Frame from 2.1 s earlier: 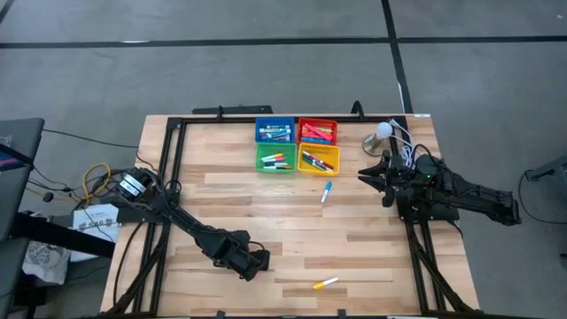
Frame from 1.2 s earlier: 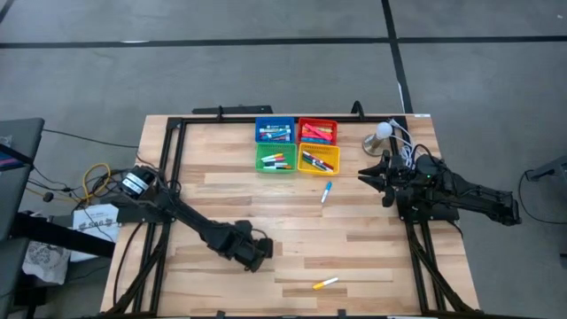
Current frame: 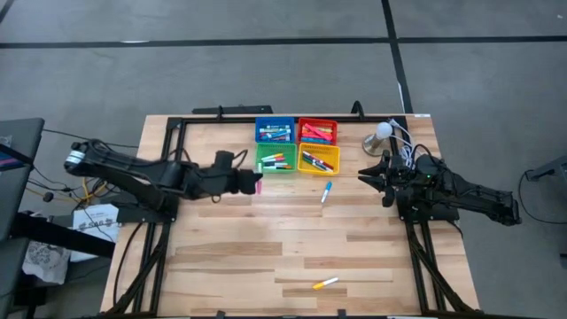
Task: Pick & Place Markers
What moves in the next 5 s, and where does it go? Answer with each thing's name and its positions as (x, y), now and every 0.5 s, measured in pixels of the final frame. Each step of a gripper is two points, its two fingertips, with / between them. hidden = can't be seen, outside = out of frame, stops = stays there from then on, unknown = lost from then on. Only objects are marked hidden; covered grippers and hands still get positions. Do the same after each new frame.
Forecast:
pink-capped white marker: (259, 178) (266, 156) (273, 141) (276, 152) (276, 160) stops
robot's left gripper: (260, 175)/(262, 175) (264, 136)/(266, 137) (274, 133)/(276, 135) (280, 150)/(282, 152) (280, 160)/(281, 162) (280, 159)/(281, 162) (280, 152)/(283, 160) (284, 146)/(287, 154) (300, 187)/(301, 197) (309, 213)/(310, 222) (309, 215)/(311, 223)

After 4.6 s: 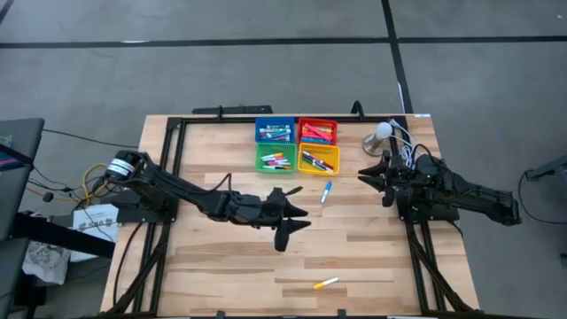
robot's left gripper: (309, 214)/(310, 223) (309, 215)/(311, 223) (307, 223)/(309, 232) (304, 237)/(307, 245) (305, 235)/(308, 243) (305, 230)/(307, 238) (289, 220)/(290, 228) (258, 210)/(257, 218) (256, 211)/(254, 219) stops
robot's right gripper: (358, 177)/(358, 173) (358, 177)/(358, 173) (358, 177)/(358, 173) (358, 177)/(358, 172) (358, 177)/(358, 173) (358, 177)/(358, 173) (358, 177)/(358, 173) (358, 177)/(358, 172) (358, 176)/(358, 172) (366, 175)/(364, 172) (344, 196)/(345, 194)

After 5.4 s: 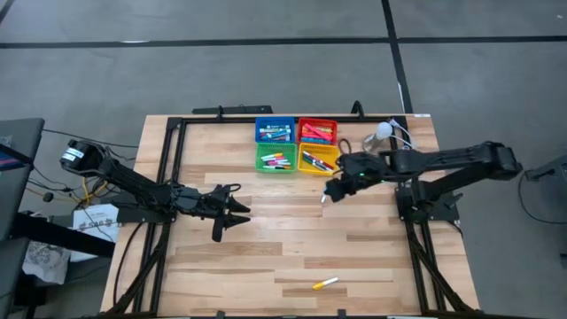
blue-capped white marker: (326, 192) hidden hidden (326, 192) (326, 192) (326, 192) (327, 192) (328, 193) (319, 197) (301, 194) (291, 185)
robot's right gripper: (325, 192)/(327, 191) (324, 198)/(327, 197) (323, 201)/(327, 200) (321, 195)/(331, 194) (322, 192)/(332, 192) (320, 194)/(330, 194) (325, 195)/(330, 195) (326, 198)/(328, 198) (318, 202)/(320, 202) (301, 197)/(302, 197) (291, 188)/(292, 188)

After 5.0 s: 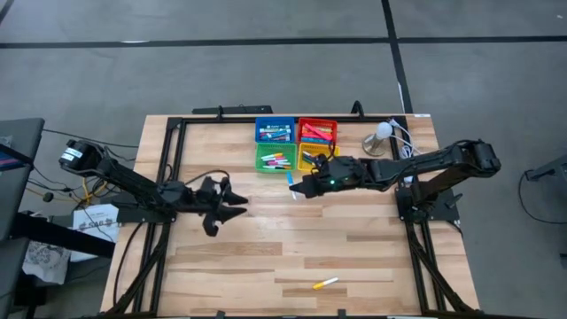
robot's left gripper: (250, 203)/(247, 211) (253, 189)/(250, 196) (269, 185)/(266, 193) (282, 185)/(279, 194) (283, 185)/(281, 194) (285, 181)/(283, 189) (293, 185)/(291, 193) (292, 187)/(292, 190) stops
robot's right gripper: (291, 188)/(292, 188) (286, 185)/(287, 184) (285, 193)/(286, 192) (285, 195)/(286, 194) (286, 197)/(286, 195) (285, 195)/(285, 194) (285, 193)/(285, 192) (285, 194)/(285, 193) (285, 196)/(285, 195) (286, 201)/(286, 196) (286, 202)/(286, 197)

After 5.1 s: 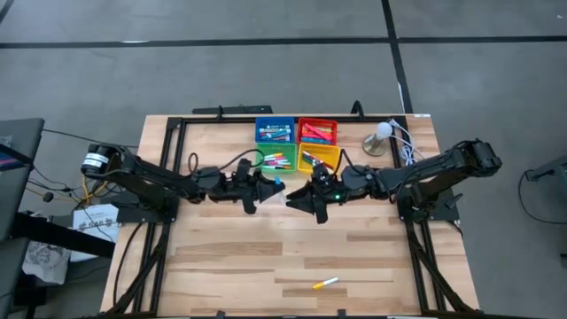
blue-capped white marker: (280, 190) (277, 182) (274, 175) (273, 167) (280, 155) (278, 149) (276, 152) stops
robot's left gripper: (286, 186)/(286, 187) (268, 183)/(268, 185) (268, 172)/(268, 174) (279, 167)/(279, 170) (285, 158)/(285, 160) (284, 154)/(284, 156) (278, 152)/(279, 154) (278, 157)/(279, 160) (279, 156)/(279, 161) (282, 147)/(283, 157) (293, 190)/(291, 203)
robot's right gripper: (286, 203)/(286, 197) (286, 199)/(286, 193) (285, 195)/(286, 187) (308, 180)/(308, 170) (328, 172)/(328, 162) (348, 167)/(348, 158) (353, 168)/(352, 159) (354, 169)/(353, 160) (350, 176)/(349, 168) stops

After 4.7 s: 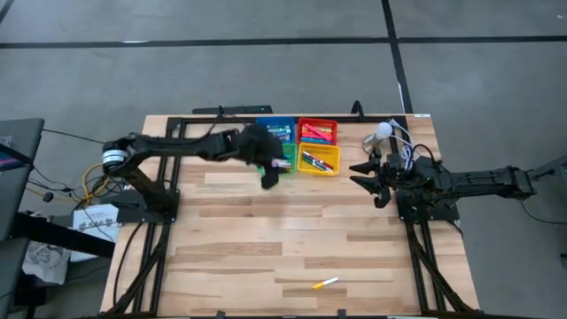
robot's left gripper: (287, 158)/(289, 169) (293, 204)/(291, 217) (291, 221)/(289, 233) (286, 214)/(282, 227) (246, 224)/(239, 235) (239, 223)/(234, 232) (238, 222)/(232, 232) (228, 225)/(218, 235) stops
robot's right gripper: (350, 176)/(349, 168) (350, 176)/(349, 168) (350, 176)/(349, 168) (350, 177)/(349, 169) (358, 208)/(354, 201) (353, 247)/(348, 241) (338, 272)/(334, 265) (327, 282)/(324, 275) (328, 303)/(322, 291) (328, 298)/(324, 288) (326, 294)/(322, 284)

